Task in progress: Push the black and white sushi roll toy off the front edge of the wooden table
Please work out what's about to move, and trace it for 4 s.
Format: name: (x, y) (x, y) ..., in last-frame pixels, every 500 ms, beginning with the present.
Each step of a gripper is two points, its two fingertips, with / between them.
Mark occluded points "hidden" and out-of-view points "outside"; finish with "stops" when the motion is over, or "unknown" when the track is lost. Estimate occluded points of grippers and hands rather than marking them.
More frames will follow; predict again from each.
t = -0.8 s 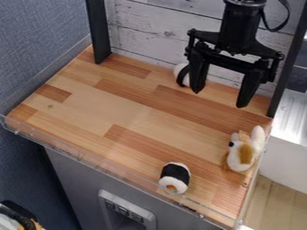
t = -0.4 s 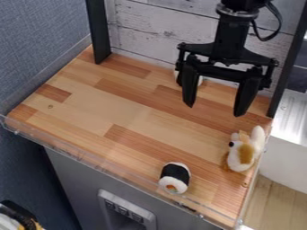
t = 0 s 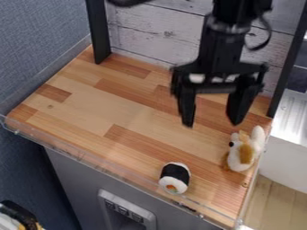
black robot gripper: (189, 126)/(235, 124) (180, 163)/(225, 163) (177, 173)/(221, 179) (179, 173)/(220, 175) (181, 176)/(216, 173) (187, 179)/(202, 179) (189, 165)/(198, 166) (189, 145)/(196, 147) (189, 126)/(195, 128)

